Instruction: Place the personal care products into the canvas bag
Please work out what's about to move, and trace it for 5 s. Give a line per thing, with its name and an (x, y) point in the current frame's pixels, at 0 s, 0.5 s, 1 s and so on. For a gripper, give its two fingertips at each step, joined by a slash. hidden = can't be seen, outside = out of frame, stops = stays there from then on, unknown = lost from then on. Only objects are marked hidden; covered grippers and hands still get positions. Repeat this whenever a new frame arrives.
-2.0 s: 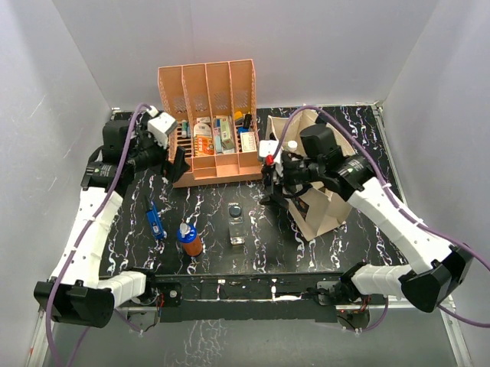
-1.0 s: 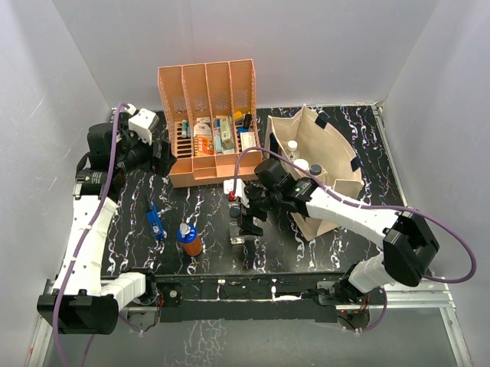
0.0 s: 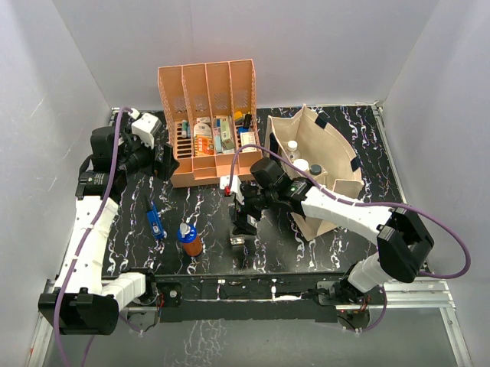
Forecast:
clear square bottle with dark cap: (237, 224) (240, 227) (243, 203) (281, 149) (308, 134) (311, 152) (331, 190) hidden hidden hidden hidden
cream bottle with wide cap: (301, 173) (301, 173) hidden (301, 173) (301, 173) (301, 173) (300, 171) (300, 172) (299, 172) (299, 170) (300, 162)
robot's left gripper: (154, 150)/(179, 162) (154, 150)/(179, 162) (154, 150)/(179, 162) (156, 150)/(180, 162) (157, 151)/(181, 163) (158, 153)/(182, 165) (160, 155)/(183, 167) (162, 155)/(184, 168) stops
robot's right gripper: (232, 232)/(233, 206) (233, 230)/(234, 207) (239, 213)/(240, 190) (270, 138)/(283, 113) (312, 126)/(335, 109) (324, 127)/(327, 125) (315, 143)/(335, 125) (322, 173)/(341, 154) (312, 200)/(331, 181) (305, 213)/(324, 195) (301, 212)/(318, 195)

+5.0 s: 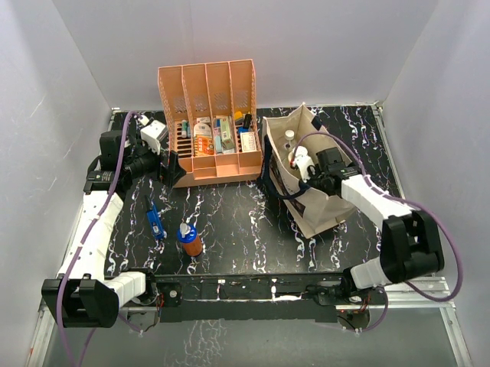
robot's left gripper: (164, 158)/(186, 171) (164, 158)/(185, 171) (164, 158)/(186, 171) (165, 158)/(187, 171) (187, 137)/(207, 156) (212, 131)/(223, 152) (264, 121)/(266, 150) (287, 148)/(282, 177) (292, 172)/(286, 190) (288, 185)/(285, 192) (288, 189)/(287, 192)
robot's right gripper: (301, 212)/(318, 195) (303, 209)/(317, 196) (313, 192)/(322, 184) (318, 181)/(332, 170) (315, 163)/(331, 150) (300, 173)/(311, 159) (286, 177)/(294, 168) (287, 189)/(293, 183) (294, 194)/(298, 189) (311, 181)/(320, 174) (331, 193)/(337, 188)

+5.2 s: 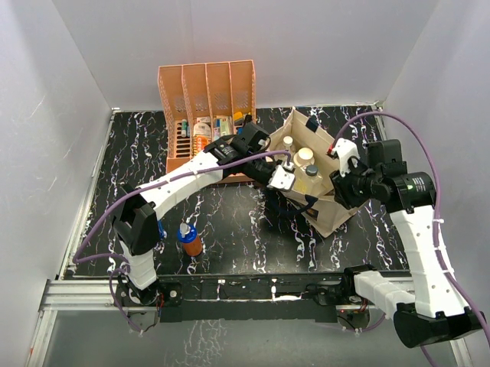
yellow bottle with dark cap: (308, 181) (306, 183) (306, 183) (306, 183) (306, 183) (307, 183) (308, 182) (311, 181) (316, 180) (318, 180) (320, 180)
robot's left gripper: (288, 190)/(287, 192) (289, 196)/(288, 198) (286, 206)/(285, 208) (284, 211)/(283, 213) (287, 207)/(286, 208) (290, 205)/(289, 206) (292, 203)/(291, 205) (296, 204)/(295, 205) (301, 208)/(300, 209) (303, 208)/(302, 209) (305, 209)/(304, 210)
robot's right gripper: (335, 198)/(341, 194) (335, 216)/(340, 212) (335, 226)/(340, 223) (334, 229)/(340, 223) (322, 206)/(343, 193) (321, 211)/(347, 199) (320, 211)/(346, 200) (325, 211)/(351, 200) (332, 211)/(358, 200) stops

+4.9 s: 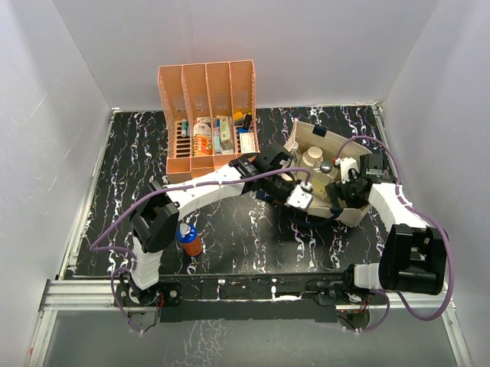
cream bottle with wide cap: (310, 162) (311, 161) (311, 160) (311, 160) (312, 161) (313, 161) (314, 164) (317, 162) stops
slim clear bottle with white cap: (292, 154) (292, 154) (292, 154) (292, 154) hidden hidden hidden hidden hidden (305, 159) (303, 157)
yellow bottle with dark cap: (320, 180) (321, 180) (320, 178) (319, 178) (319, 180) (322, 190) (322, 197) stops
robot's right gripper: (336, 212)/(360, 202) (335, 211)/(358, 201) (336, 206)/(358, 197) (343, 196)/(362, 189) (345, 192)/(365, 185) (339, 202)/(364, 192) (339, 211)/(363, 200) (341, 210)/(364, 199) (340, 211)/(363, 201) (342, 207)/(360, 201) (341, 202)/(360, 195)

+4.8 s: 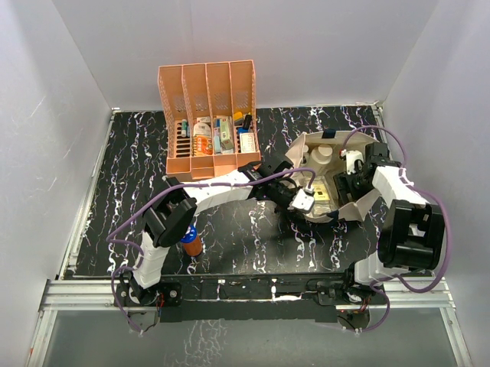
clear square bottle with dark cap: (339, 186) (341, 183) (342, 180) (342, 175) (340, 170) (336, 173) (333, 181) (328, 186) (324, 186) (323, 179) (327, 170)
robot's left gripper: (304, 217)/(304, 218) (304, 217)/(304, 218) (310, 208)/(308, 214) (314, 190)/(313, 208) (312, 152)/(316, 183) (313, 154)/(310, 185) (324, 166)/(318, 194) (321, 170)/(318, 184) (310, 178)/(308, 191) (305, 170)/(306, 183) (306, 162)/(309, 175)
robot's right gripper: (342, 204)/(361, 198) (341, 198)/(360, 192) (337, 187)/(355, 182) (334, 181)/(353, 176) (332, 177)/(350, 172) (329, 186)/(345, 179) (320, 193)/(334, 184) (316, 195)/(330, 186) (314, 186)/(331, 175) (314, 173)/(335, 164) (321, 157)/(346, 153)

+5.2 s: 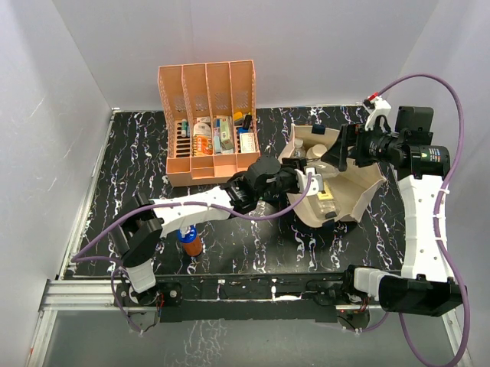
clear square bottle with dark cap: (327, 167) (325, 157) (325, 157) (324, 157) (323, 157) (323, 157) (326, 161) (334, 170) (350, 171) (348, 182) (347, 192)
robot's left gripper: (307, 159)/(310, 172) (305, 150)/(310, 163) (308, 150)/(313, 163) (310, 153)/(314, 166) (310, 155)/(314, 168) (310, 155)/(315, 168) (312, 145)/(320, 167) (309, 139)/(320, 170) (311, 167)/(310, 199) (313, 186)/(304, 215) (310, 203)/(298, 225)
robot's right gripper: (322, 156)/(346, 153) (323, 158)/(344, 154) (322, 160)/(338, 157) (320, 161)/(335, 159) (317, 158)/(332, 157) (320, 158)/(333, 156) (326, 156)/(342, 155) (338, 157)/(356, 151) (354, 161)/(371, 145) (356, 176)/(368, 158) (351, 187)/(360, 168)

